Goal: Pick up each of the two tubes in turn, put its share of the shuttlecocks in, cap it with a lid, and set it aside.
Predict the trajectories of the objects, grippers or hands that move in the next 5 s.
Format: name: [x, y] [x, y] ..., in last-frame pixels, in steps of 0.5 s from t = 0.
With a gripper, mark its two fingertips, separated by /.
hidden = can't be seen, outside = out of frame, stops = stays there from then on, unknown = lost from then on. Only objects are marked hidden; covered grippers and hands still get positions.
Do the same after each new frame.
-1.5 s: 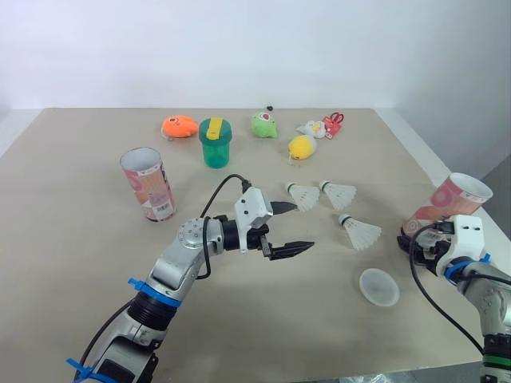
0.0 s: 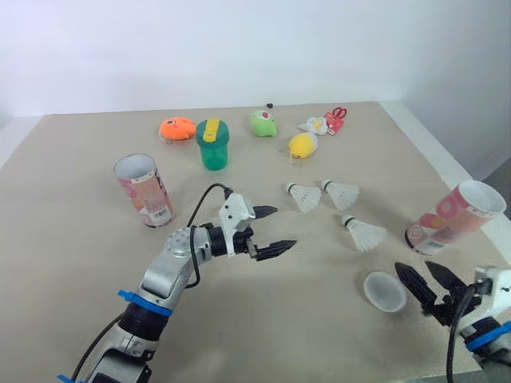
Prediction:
pink patterned tube: [145, 191] [145, 188] [152, 184] [153, 182] [152, 183] [157, 182] [152, 234] [161, 230] [168, 230] [172, 231] [175, 232]
white shuttlecock: [304, 196] [307, 195] [311, 194] [309, 192] [307, 192] [303, 191] [301, 189] [266, 181] [215, 198] hidden hidden
left gripper: [279, 210]/[297, 242] [179, 214]/[212, 230] [137, 217]/[174, 220] [148, 200]/[183, 199] [148, 200]/[179, 197] [144, 195]/[170, 213] [129, 239]/[137, 264] [139, 236]/[148, 260] [146, 236]/[154, 261] [150, 237]/[158, 262] [154, 237]/[161, 263]
right gripper: [396, 263]/[426, 261] [283, 227]/[301, 195] [255, 232]/[268, 197] [252, 231]/[267, 199] [251, 235]/[268, 201] [277, 216]/[307, 200] [277, 196]/[304, 194] [256, 192]/[265, 189] [213, 211]/[221, 203] [251, 222]/[271, 214] [310, 229]/[344, 224]

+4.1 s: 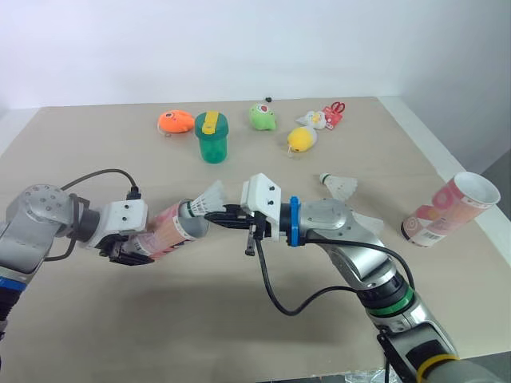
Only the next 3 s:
pink patterned tube: [169, 231] [173, 232] [176, 233] [177, 233] [176, 233] [182, 230] [183, 229]
white shuttlecock: [363, 226] [363, 226] [364, 226] [364, 226] [367, 223] [271, 208] [212, 215]
left gripper: [147, 236]/[155, 261] [151, 237]/[159, 262] [154, 238]/[162, 263] [155, 238]/[164, 264] [155, 239]/[164, 264] [159, 237]/[168, 262] [162, 236]/[171, 261]
right gripper: [204, 216]/[212, 207] [263, 224]/[285, 216] [322, 231]/[358, 226] [342, 228]/[378, 225] [346, 220]/[364, 219] [263, 219]/[272, 213] [214, 232]/[222, 208]

